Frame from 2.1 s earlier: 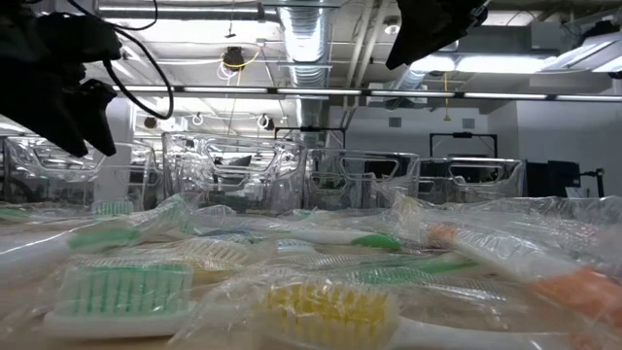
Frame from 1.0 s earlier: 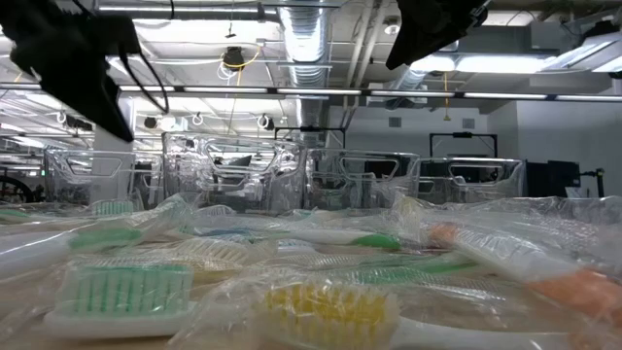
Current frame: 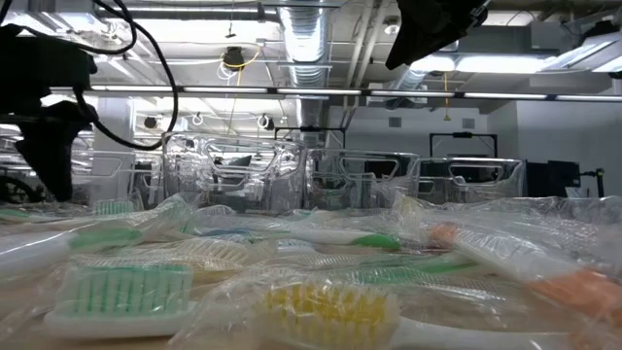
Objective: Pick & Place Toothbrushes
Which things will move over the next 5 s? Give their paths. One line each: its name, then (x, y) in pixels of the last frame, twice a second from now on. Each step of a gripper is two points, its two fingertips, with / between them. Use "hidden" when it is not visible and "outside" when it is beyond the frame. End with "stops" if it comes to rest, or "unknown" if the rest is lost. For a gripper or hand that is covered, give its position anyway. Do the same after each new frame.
wrapped orange toothbrush: (34, 209) (34, 209) (34, 208) (36, 202) (54, 164) (107, 83) (160, 3) hidden hidden hidden hidden
wrapped green toothbrush: (60, 214) (60, 214) (60, 214) (61, 209) (66, 192) hidden hidden hidden hidden hidden hidden
robot's left gripper: (66, 198)/(9, 212) (33, 222)/outside (3, 234)/outside outside outside (111, 86)/(110, 86) outside outside outside outside outside
robot's right gripper: (388, 67)/(404, 63) (388, 67)/(404, 63) (388, 67)/(404, 63) (387, 66)/(404, 63) (387, 67)/(403, 63) (369, 63)/(385, 60) outside outside outside outside outside

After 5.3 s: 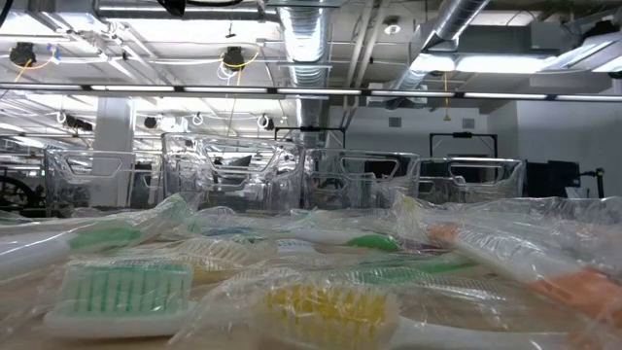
wrapped orange toothbrush: hidden hidden (374, 28) (371, 96) (354, 153) (352, 191) hidden hidden hidden hidden hidden
robot's left gripper: outside outside outside outside (211, 9)/outside (204, 32)/(186, 12) (206, 64)/(200, 59) (196, 85)/(196, 85) (201, 131)/(201, 131) (215, 160)/(215, 160) (226, 168)/(226, 168)
robot's right gripper: outside outside outside (362, 99)/(363, 99) (344, 163)/(347, 163) (330, 137)/(344, 141) (385, 92)/(387, 100) (401, 114)/(401, 114) (379, 141)/(379, 141) (361, 186)/(361, 186) (352, 183)/(352, 183)

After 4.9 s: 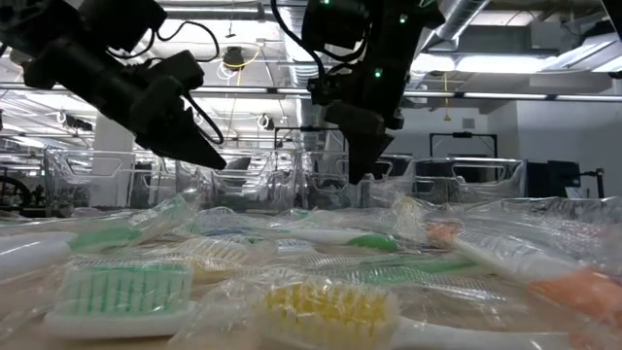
clear plastic bin: (358, 183) (349, 185) (347, 185) stops
clear plastic bin: (468, 185) (468, 185) (468, 185) (468, 185) (466, 185) (457, 185) (452, 186) (447, 186) stops
robot's left gripper: (225, 167)/(225, 167) (222, 180)/(222, 180) (221, 180)/(221, 180) (226, 131)/(226, 131) (217, 108)/(217, 108) (217, 108)/(217, 108) (217, 108)/(217, 108) (216, 107)/(216, 107) (213, 108)/(212, 107) (212, 109)/(208, 102) (205, 127)/(198, 118)
robot's right gripper: (353, 183)/(353, 183) (343, 182)/(343, 182) (335, 179)/(335, 179) (386, 136)/(386, 136) (481, 172)/(481, 172) (466, 186)/(466, 186) (451, 189)/(451, 189) (433, 177)/(433, 177) (459, 138)/(459, 138) (490, 138)/(487, 133) (533, 103)/(530, 101)

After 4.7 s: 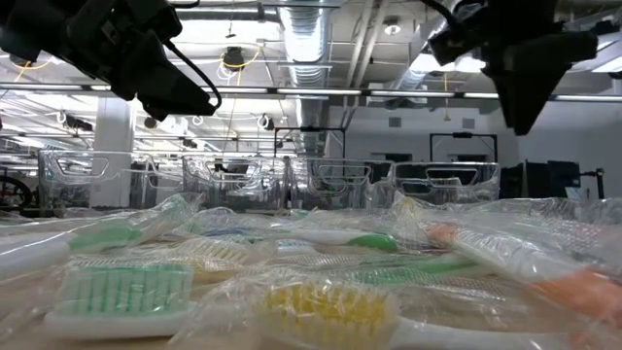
wrapped blue toothbrush: hidden hidden hidden hidden hidden (470, 189) (446, 139) (429, 123) (429, 152) hidden hidden
robot's left gripper: (213, 111)/(207, 101) (204, 129)/(197, 120) (208, 122)/(201, 111) stops
robot's right gripper: (520, 132)/(512, 126) (532, 101)/(533, 104) (527, 170)/(526, 172) (498, 216)/(496, 213) (494, 242)/(494, 236) (470, 212)/(470, 212) (423, 118)/(423, 118) (424, 114)/(424, 114) (423, 146)/(423, 146) (427, 151)/(427, 151) (416, 146)/(428, 142)

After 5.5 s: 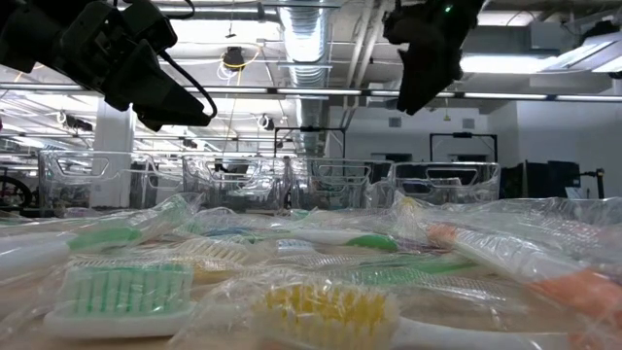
wrapped black and white toothbrush: hidden hidden hidden hidden hidden hidden (442, 210) (388, 133) (334, 56) (293, 59) (285, 57)
robot's left gripper: (208, 120)/(201, 110) (205, 119)/(196, 108) (206, 118)/(198, 107) (206, 118)/(198, 107) (198, 137)/(191, 127) (199, 134)/(192, 124) (206, 130)/(203, 121) (220, 67)/(212, 51) (233, 59)/(225, 45) (249, 54)/(236, 34) (263, 38)/(250, 12)
robot's right gripper: (400, 112)/(409, 115) (464, 154)/(464, 155) (469, 198)/(471, 197) (458, 220)/(464, 218) (440, 245)/(445, 239) (431, 233)/(431, 233) (427, 209)/(427, 208) (321, 83)/(321, 83) outside outside outside

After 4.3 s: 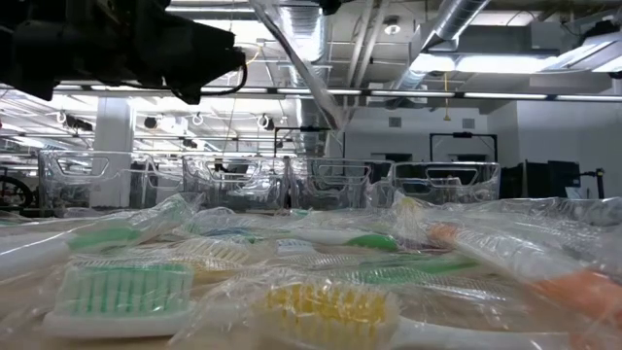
wrapped black and white toothbrush: (297, 60) (288, 58) (282, 54) (282, 56) (282, 58) (275, 64) (236, 64) (184, 54) (132, 72) (122, 115) (124, 137)
robot's left gripper: (244, 57)/(233, 41) (258, 44)/(244, 18) (265, 32)/(253, 7) (272, 13)/outside (269, 8)/outside (268, 16)/(268, 15) (225, 29)/(225, 28) (183, 20)/(183, 20) (147, 64)/(147, 64) (140, 111)/(141, 111) (140, 134)/(142, 135)
robot's right gripper: outside outside outside outside outside outside outside outside outside/(306, 5) stops

